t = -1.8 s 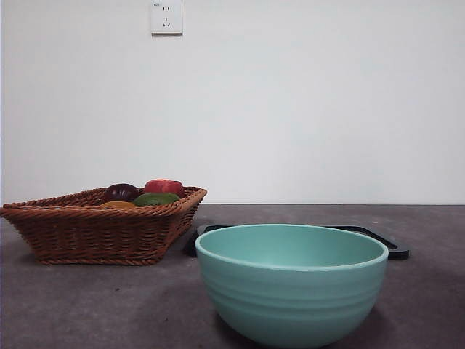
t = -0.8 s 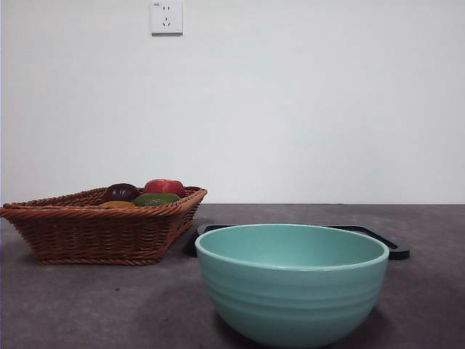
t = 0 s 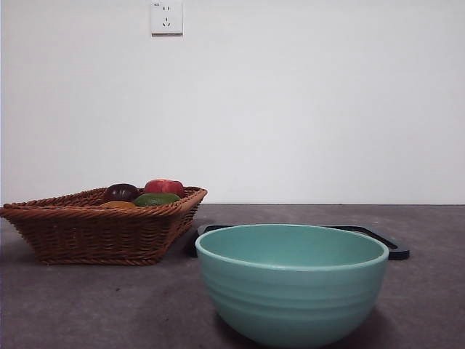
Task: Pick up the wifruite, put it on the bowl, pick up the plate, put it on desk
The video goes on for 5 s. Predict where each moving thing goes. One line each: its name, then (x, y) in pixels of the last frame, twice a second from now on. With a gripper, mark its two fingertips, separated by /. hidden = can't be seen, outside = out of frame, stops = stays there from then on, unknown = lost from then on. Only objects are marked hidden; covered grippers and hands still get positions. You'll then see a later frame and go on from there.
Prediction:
left gripper: outside outside outside outside outside outside outside outside (45, 133)/(117, 102) (78, 191)/(147, 187) (87, 217)/(142, 216)

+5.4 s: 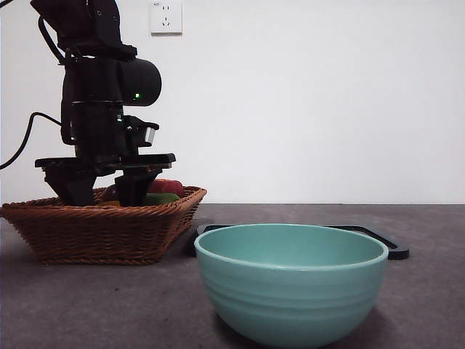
orange fruit: (112, 218) (118, 150) (171, 85) (259, 132) (285, 251) (295, 279) (300, 284) stops
left gripper: (90, 227)/(131, 227) (97, 149)/(148, 159) (138, 87)/(214, 100) (220, 141)/(311, 150) (247, 257)/(334, 278) (250, 280)/(348, 295) (240, 217)/(362, 214) (232, 108)/(353, 69) outside outside outside

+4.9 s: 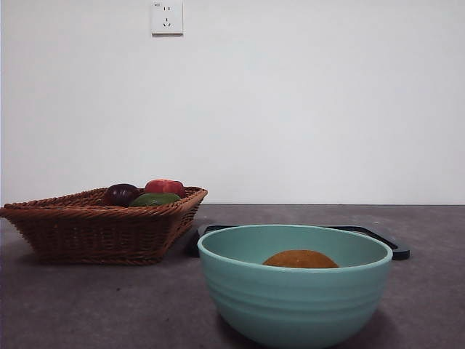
orange fruit: (300, 284) (300, 284) (300, 284) (300, 284) (300, 284) (300, 284) (300, 284) (297, 278) (282, 250) hidden (291, 209)
teal bowl: (295, 284) (295, 284) (295, 284) (295, 284) (295, 284) (295, 284) (295, 284) (291, 279) (271, 257) (282, 191) (283, 212)
right gripper: outside outside outside (376, 100)/(461, 128) (348, 206)/(432, 215) (333, 246)/(406, 249) (333, 248)/(367, 249) (324, 250)/(336, 248) (320, 233)/(330, 231) (319, 176)/(325, 176) (318, 182)/(334, 184)

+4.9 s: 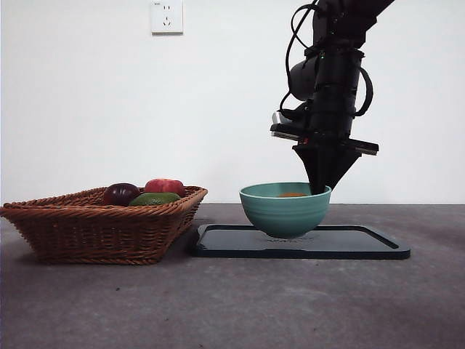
teal bowl: (285, 209) (278, 218) (275, 221) stops
left gripper: outside outside outside outside outside (191, 57)/(259, 24) (226, 141)/(297, 134) (239, 175)/(306, 174) (247, 202)/(310, 204) (252, 218)/(306, 220) (253, 214)/(296, 218)
right gripper: (318, 199)/(323, 199) (318, 140)/(361, 147) outside outside outside outside outside outside outside outside outside

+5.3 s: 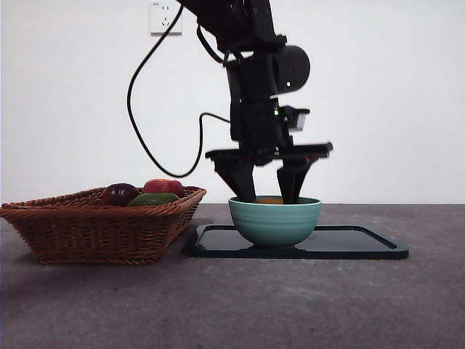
orange fruit: (269, 214) (252, 126) (170, 48) (80, 71) (96, 149) (112, 199) (111, 217) stops
left gripper: (254, 212)/(290, 215) (235, 122)/(275, 126) (149, 42)/(196, 49) (57, 62)/(110, 75) (77, 144)/(124, 152) (93, 194)/(138, 200) (91, 198)/(142, 202) (77, 108)/(141, 106) (56, 8)/(127, 0) outside outside

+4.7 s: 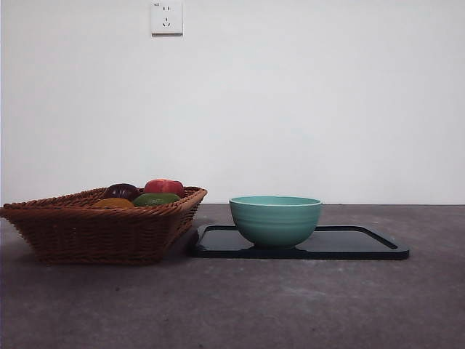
teal bowl: (275, 221) (275, 221) (275, 221) (275, 221) (290, 187) (317, 196) (299, 243) (289, 261) (285, 270) stops
right gripper: outside (303, 90)/(376, 120) (278, 157)/(340, 174) (300, 216)/(338, 227) (325, 182)/(331, 182) (356, 185)/(365, 184) (339, 236)/(349, 234) (331, 251)/(343, 249) (294, 200)/(373, 222) (363, 0)/(442, 58) outside

